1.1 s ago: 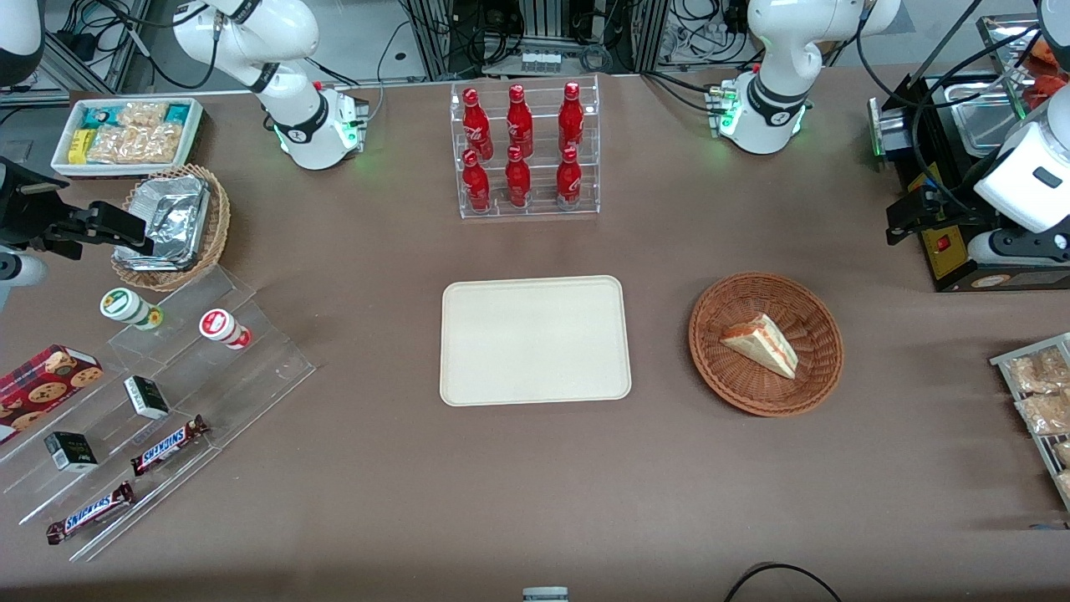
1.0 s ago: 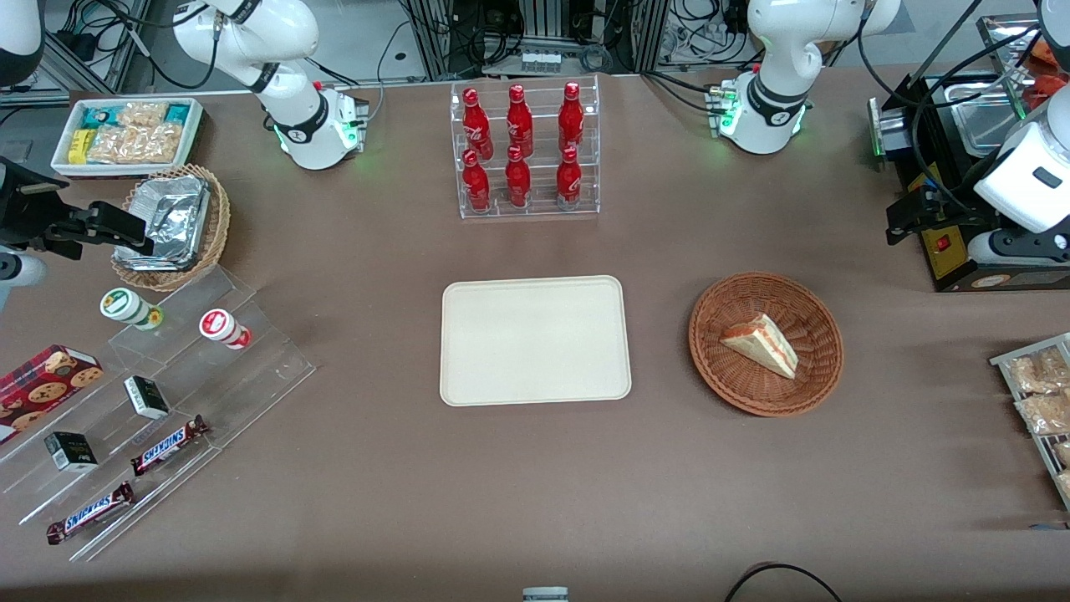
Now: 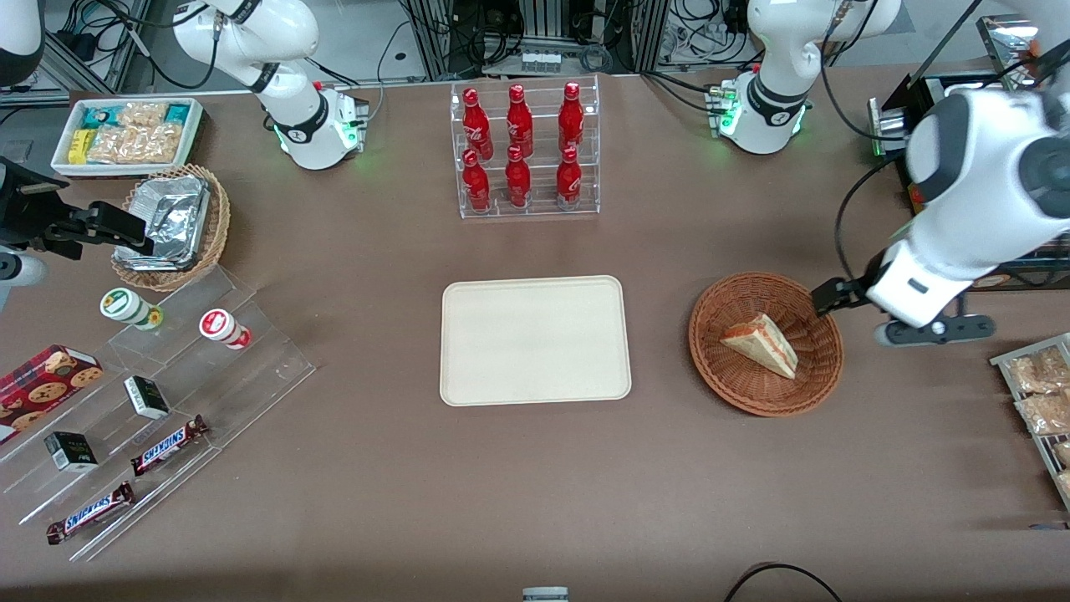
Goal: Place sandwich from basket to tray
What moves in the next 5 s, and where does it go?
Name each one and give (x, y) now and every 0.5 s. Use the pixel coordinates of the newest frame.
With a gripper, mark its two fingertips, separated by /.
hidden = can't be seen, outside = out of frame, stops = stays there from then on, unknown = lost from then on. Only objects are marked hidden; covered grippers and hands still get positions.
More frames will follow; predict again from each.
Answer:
triangular sandwich: (762, 344) (762, 344) (762, 344) (762, 344) (765, 344) (763, 343) (700, 342) (603, 345) (548, 342) (526, 338) (525, 338)
gripper: (821, 311)/(879, 305) (790, 338)/(830, 314) (759, 342)/(783, 309) (754, 346)/(771, 311) (752, 347)/(762, 325) (772, 332)/(778, 323) (678, 321)/(685, 316) (583, 321)/(591, 318) (544, 320)/(553, 319) (521, 316)/(529, 316) (519, 318)/(531, 318)

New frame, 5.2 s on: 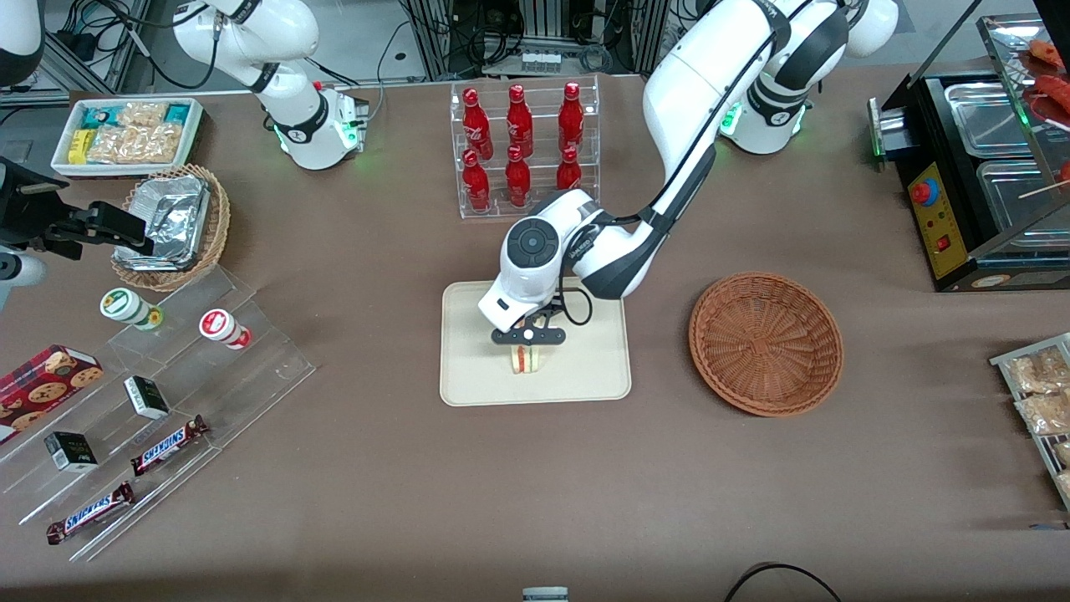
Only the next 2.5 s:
gripper: (518, 318)/(533, 318) (507, 313)/(552, 311) (574, 323)/(628, 309) (700, 315)/(758, 295) (793, 261)/(860, 248) (855, 232)/(925, 228)

